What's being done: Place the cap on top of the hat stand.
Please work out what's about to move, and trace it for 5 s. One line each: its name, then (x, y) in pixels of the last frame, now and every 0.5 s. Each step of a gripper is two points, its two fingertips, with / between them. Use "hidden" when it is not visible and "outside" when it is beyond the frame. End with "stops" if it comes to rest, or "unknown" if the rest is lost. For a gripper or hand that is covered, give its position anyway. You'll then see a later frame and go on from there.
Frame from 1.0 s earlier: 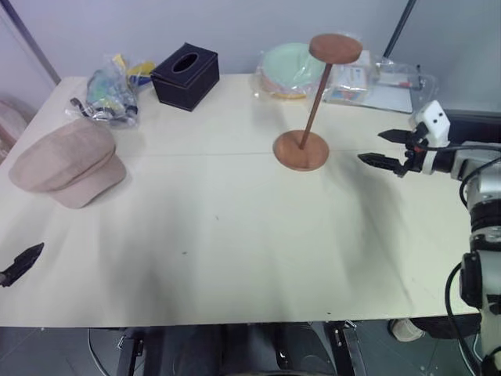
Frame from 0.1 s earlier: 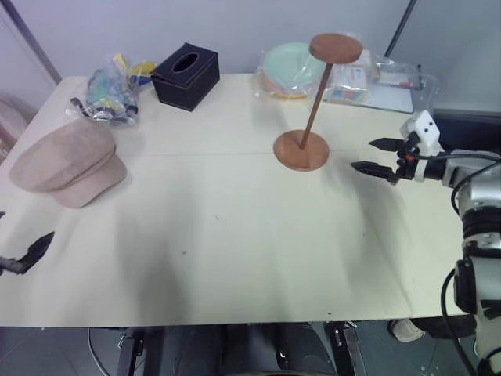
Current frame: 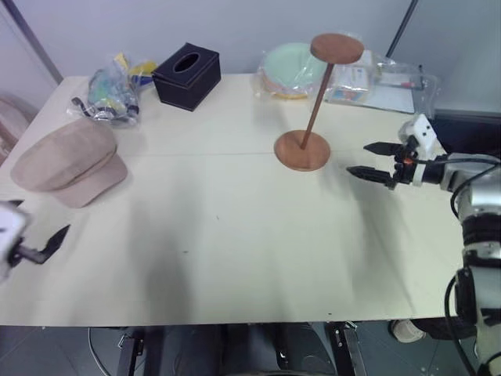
beige cap: (70, 161) (75, 157) (77, 155) (91, 139) (321, 2) (361, 85) (344, 80) (345, 80) (339, 78) (324, 79) (324, 80)
left gripper: (70, 224)/(24, 201) (106, 183)/(80, 175) (100, 166)/(95, 162) (107, 149)/(103, 145) (296, 0)/(291, 0) (329, 102)/(325, 105) (256, 138)/(233, 96) (220, 144)/(206, 117) (221, 135)/(204, 109) (219, 128)/(202, 101) (213, 131)/(195, 105)
right gripper: (346, 168)/(363, 147) (315, 185)/(320, 153) (315, 168)/(322, 135) (327, 148)/(338, 118) (420, 103)/(439, 80) (409, 125)/(437, 101) (333, 164)/(367, 127) (318, 124)/(328, 104) (311, 117)/(313, 107) (330, 122)/(327, 110) (351, 133)/(362, 110)

